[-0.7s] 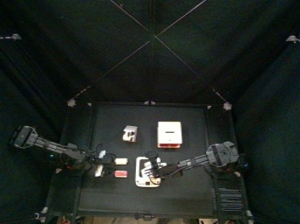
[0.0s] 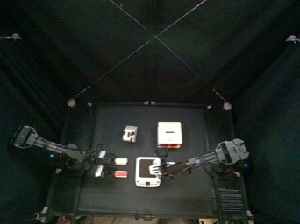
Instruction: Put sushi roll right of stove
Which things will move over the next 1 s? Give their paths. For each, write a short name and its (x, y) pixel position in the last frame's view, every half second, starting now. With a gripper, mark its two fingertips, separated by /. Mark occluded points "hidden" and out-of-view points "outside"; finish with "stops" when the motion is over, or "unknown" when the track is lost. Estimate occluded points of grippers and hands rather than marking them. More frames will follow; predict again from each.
sushi roll: (162, 177) (175, 180) (178, 180)
robot's right gripper: (152, 169)/(160, 167) (164, 171)/(172, 171) (167, 171)/(176, 172)

